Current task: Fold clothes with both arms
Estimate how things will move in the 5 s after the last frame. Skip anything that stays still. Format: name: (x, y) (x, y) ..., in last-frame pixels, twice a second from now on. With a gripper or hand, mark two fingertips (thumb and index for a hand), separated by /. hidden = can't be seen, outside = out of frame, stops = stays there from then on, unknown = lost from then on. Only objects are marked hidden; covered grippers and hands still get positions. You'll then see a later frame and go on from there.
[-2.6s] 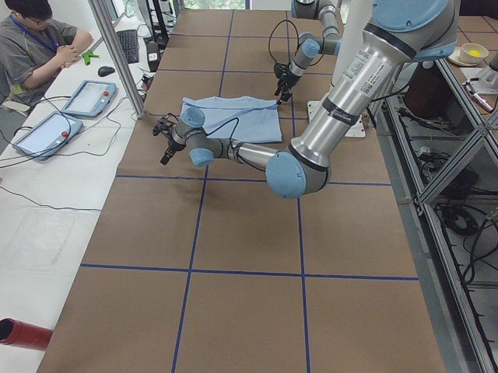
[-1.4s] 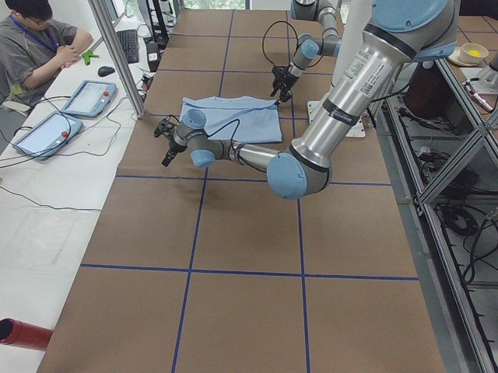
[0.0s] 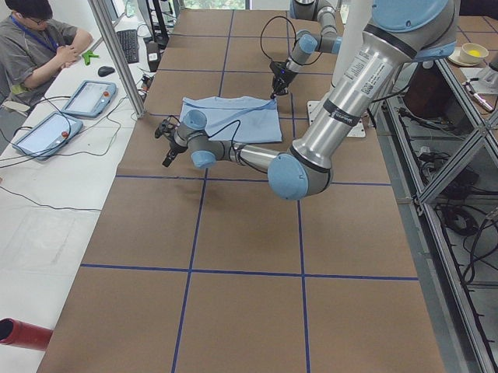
robot's left gripper: (165, 165)/(175, 151) (166, 166)/(175, 152) (167, 166)/(177, 152) (168, 165)/(178, 151) (169, 164)/(179, 150) (170, 166)/(180, 152) (171, 166)/(180, 152) (171, 166)/(180, 152) (172, 166)/(181, 152) (172, 166)/(181, 151) (179, 159)/(187, 144)
robot's right gripper: (272, 99)/(272, 99) (272, 88)/(272, 88) (278, 90)/(277, 87) (268, 91)/(267, 82) (254, 96)/(252, 88) (254, 99)/(252, 92) (254, 98)/(253, 95) (254, 96)/(254, 96) (254, 91)/(254, 91) (255, 92)/(255, 90) (245, 88)/(246, 80)

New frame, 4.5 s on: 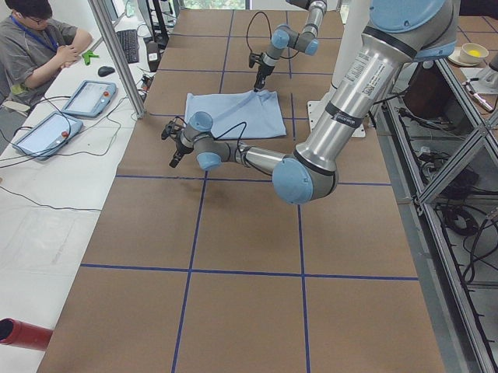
robot's left gripper: (172, 165)/(181, 151) (182, 158)/(189, 142) (230, 142)/(233, 125) (268, 139)/(267, 122) (278, 137)/(275, 123) (280, 137)/(277, 124) (281, 135)/(278, 124) (280, 134)/(278, 124) (279, 130)/(279, 129) stops
robot's right gripper: (255, 92)/(255, 89) (244, 87)/(245, 80) (241, 79)/(245, 76) (241, 77)/(246, 74) (241, 77)/(246, 74) (241, 77)/(246, 75) (241, 77)/(246, 75) (241, 78)/(246, 75) (248, 84)/(255, 82) (263, 94)/(271, 91) (269, 100)/(276, 97)

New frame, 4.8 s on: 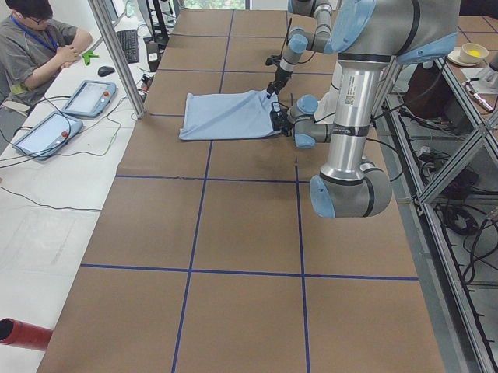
light blue shirt: (233, 116) (233, 116) (233, 116) (233, 116) (233, 116) (234, 116) (244, 112) (253, 110) (251, 115) (249, 119) (247, 119)
robot's left gripper: (279, 129)/(279, 128) (279, 129)/(279, 128) (279, 129)/(279, 128) (279, 129)/(279, 128) (279, 129)/(279, 128) (279, 129)/(279, 128) (284, 116)/(283, 115) (297, 95)/(296, 94) (283, 99)/(282, 98) (257, 110)/(257, 110) (241, 116)/(241, 115)
robot's right gripper: (268, 99)/(276, 95) (270, 102)/(277, 98) (270, 102)/(277, 99) (269, 103)/(276, 100) (269, 104)/(275, 101) (271, 103)/(272, 103) (272, 90)/(273, 90) (282, 70)/(283, 70) (273, 77)/(274, 77) (253, 89)/(253, 89) (246, 91)/(247, 91)

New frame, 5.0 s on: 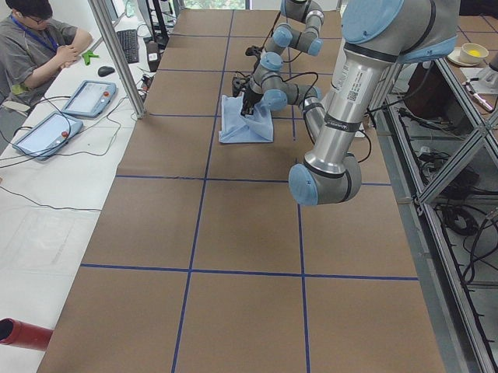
robot's left gripper: (242, 115)/(242, 114) (235, 126)/(235, 126) (234, 128)/(234, 128) (234, 128)/(234, 128) (234, 129)/(234, 128) (232, 131)/(233, 124) (230, 131)/(233, 116) stops
robot's right gripper: (246, 91)/(247, 91) (241, 94)/(242, 94) (236, 97)/(236, 96) (233, 100)/(234, 100) (232, 101)/(233, 100) (229, 100)/(234, 95) (238, 104)/(243, 95) (242, 110)/(243, 99) (236, 111)/(237, 99) (219, 102)/(222, 90) (201, 91)/(204, 81)

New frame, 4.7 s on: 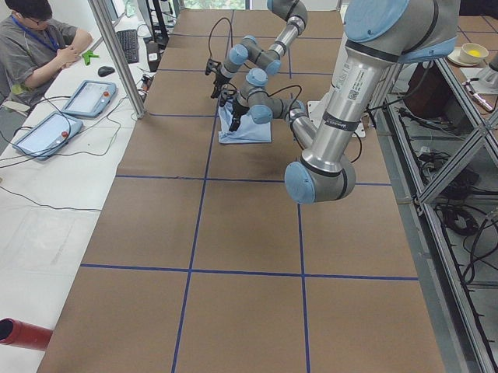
robot's left gripper: (231, 131)/(233, 116) (232, 131)/(234, 116) (232, 131)/(234, 116) (232, 131)/(234, 116) (232, 131)/(234, 116) (232, 131)/(234, 116) (231, 131)/(234, 116) (231, 131)/(234, 116) (234, 135)/(236, 121) (236, 141)/(238, 128) (228, 145)/(230, 131)
robot's right gripper: (212, 98)/(214, 86) (202, 91)/(205, 81) (218, 100)/(220, 89) (224, 103)/(225, 93) (228, 105)/(228, 97) (229, 102)/(228, 94) (228, 100)/(227, 94) (217, 91)/(215, 86) (210, 87)/(209, 82) (210, 87)/(209, 81) (210, 88)/(210, 77)

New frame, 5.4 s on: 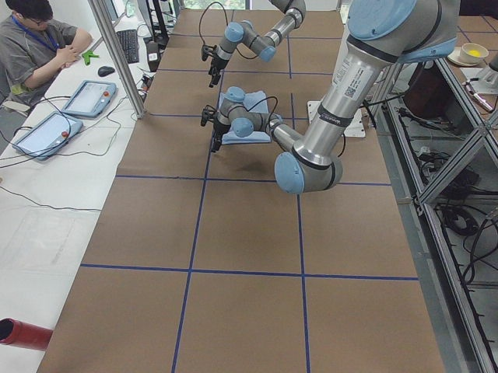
hand on the left: (75, 49)/(80, 54) (75, 49)/(80, 54) (75, 49)/(80, 54) (75, 48)/(80, 54) (75, 48)/(80, 53) (75, 48)/(80, 53) (75, 48)/(80, 54) (75, 49)/(80, 54) (69, 52)/(73, 57) (58, 56)/(62, 62) (48, 61)/(51, 66)
hand on the right: (65, 58)/(63, 66) (65, 58)/(63, 66) (65, 58)/(63, 66) (65, 58)/(63, 66) (65, 58)/(63, 66) (65, 58)/(63, 66) (65, 58)/(63, 66) (65, 58)/(63, 66) (62, 59)/(61, 66) (57, 60)/(59, 67) (53, 61)/(56, 67)
robot's left gripper: (213, 151)/(215, 138) (200, 148)/(204, 134) (200, 145)/(205, 130) (200, 144)/(205, 130) (201, 144)/(206, 130) (201, 144)/(206, 130) (201, 143)/(206, 129) (201, 143)/(206, 129) (201, 142)/(207, 127) (207, 140)/(213, 125) (200, 149)/(211, 135)
robot's right gripper: (211, 88)/(210, 76) (214, 91)/(215, 80) (226, 101)/(230, 93) (228, 105)/(231, 99) (227, 105)/(229, 100) (227, 103)/(228, 103) (225, 101)/(225, 101) (220, 95)/(220, 95) (216, 95)/(218, 91) (212, 81)/(214, 71) (215, 44)/(215, 34)

